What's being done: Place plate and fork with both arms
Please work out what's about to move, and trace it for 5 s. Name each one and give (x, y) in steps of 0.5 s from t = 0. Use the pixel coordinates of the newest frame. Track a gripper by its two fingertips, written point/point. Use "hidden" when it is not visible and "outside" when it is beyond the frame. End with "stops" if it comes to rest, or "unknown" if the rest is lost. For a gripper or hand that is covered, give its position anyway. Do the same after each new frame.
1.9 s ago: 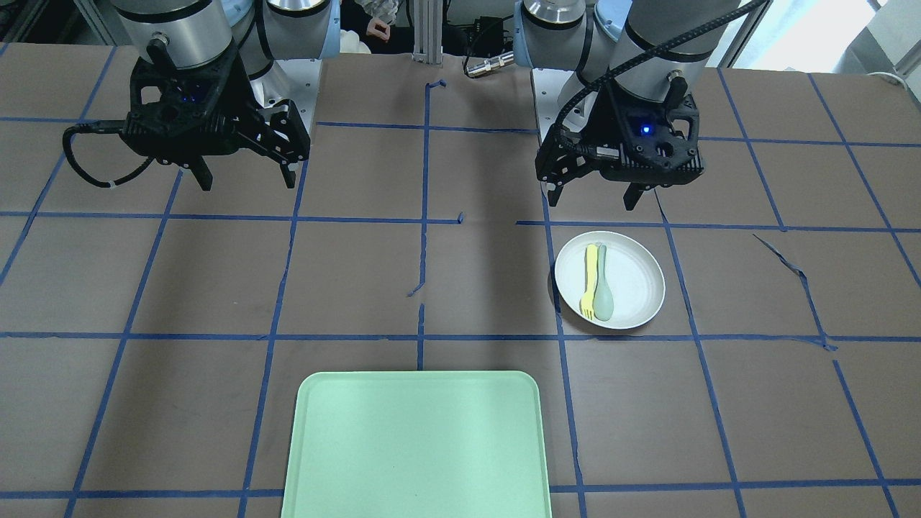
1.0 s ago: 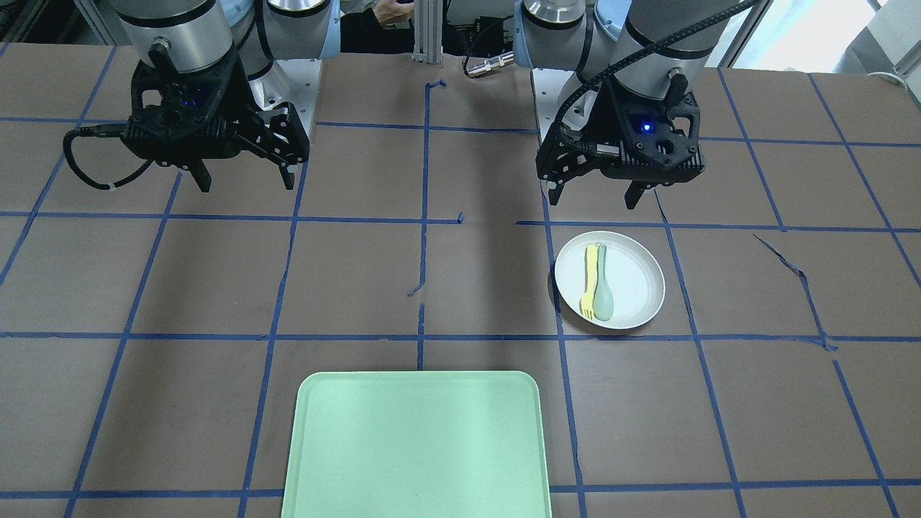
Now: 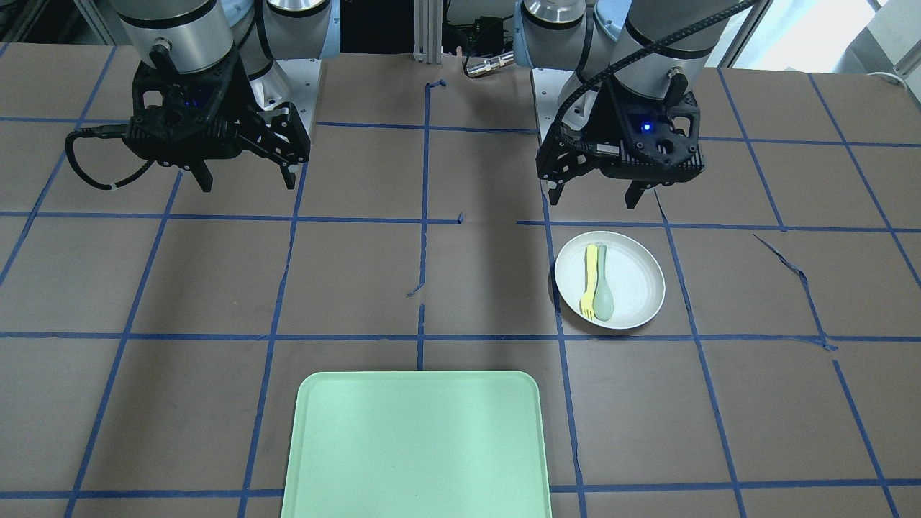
white round plate: (610, 279) (610, 279) (610, 279) (610, 279) (614, 283) (597, 300) (563, 332) (486, 404) (434, 452) stops
yellow plastic fork: (590, 281) (590, 281) (590, 281) (590, 281) (595, 285) (578, 303) (543, 337) (467, 410) (415, 458) stops
pale green spoon: (603, 283) (603, 283) (603, 283) (603, 283) (609, 286) (593, 303) (559, 334) (485, 403) (434, 448) stops
robot's left gripper: (624, 204)/(555, 201) (631, 216)/(566, 214) (678, 271)/(626, 272) (680, 282)/(641, 283) (662, 286)/(655, 286) (658, 292)/(653, 292) (624, 330)/(622, 330) (543, 426)/(540, 426) (496, 455)/(493, 455) (509, 458)/(489, 457) (593, 398)/(532, 393)

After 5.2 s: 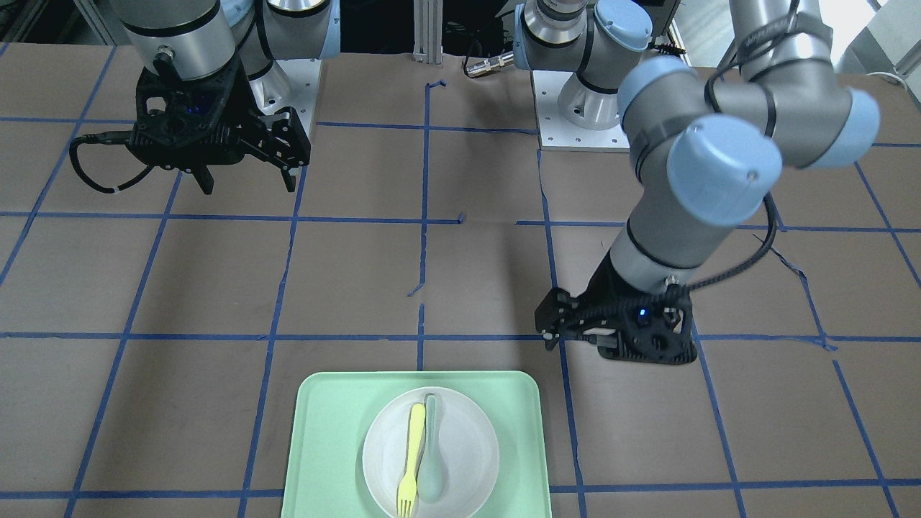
robot's left gripper: (614, 348)/(549, 343) (615, 209)/(546, 204) (609, 183)/(542, 179) (609, 185)/(542, 181) (608, 188)/(542, 184) (609, 191)/(542, 187) stops
robot's right gripper: (292, 189)/(217, 191) (291, 189)/(215, 191) (292, 191)/(217, 193) (305, 219)/(230, 221) (390, 358)/(323, 364) (412, 417)/(351, 420) (418, 442)/(361, 446) (415, 441)/(381, 444) (425, 436)/(392, 440) (424, 437)/(395, 439) (415, 438)/(405, 439)

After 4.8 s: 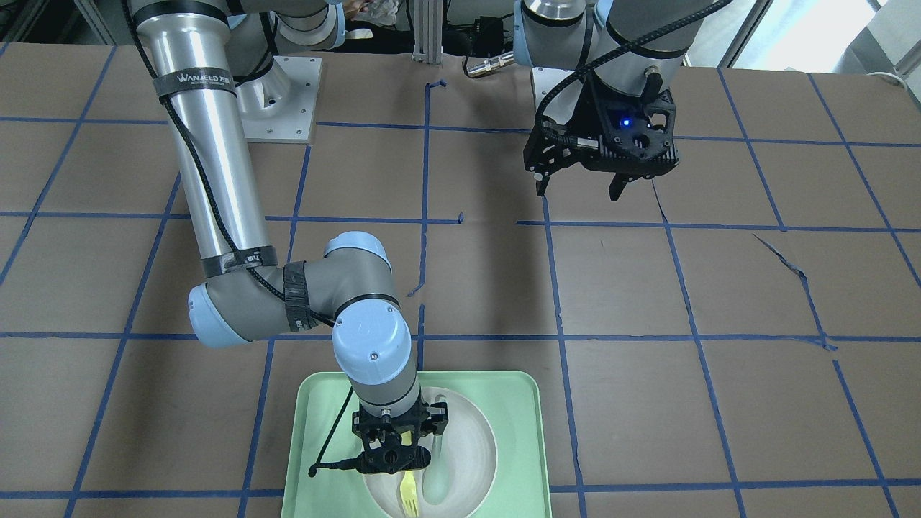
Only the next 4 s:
yellow plastic fork: (407, 460) (405, 463) (391, 463) (369, 462) (348, 461) (340, 460) stops
robot's right gripper: (420, 437)/(399, 439) (414, 438)/(406, 438) (384, 440)/(376, 441) (335, 445)/(325, 446) (342, 435)/(331, 436) (349, 418)/(299, 429) (297, 327)/(225, 336) (264, 194)/(189, 198) (255, 181)/(179, 180)

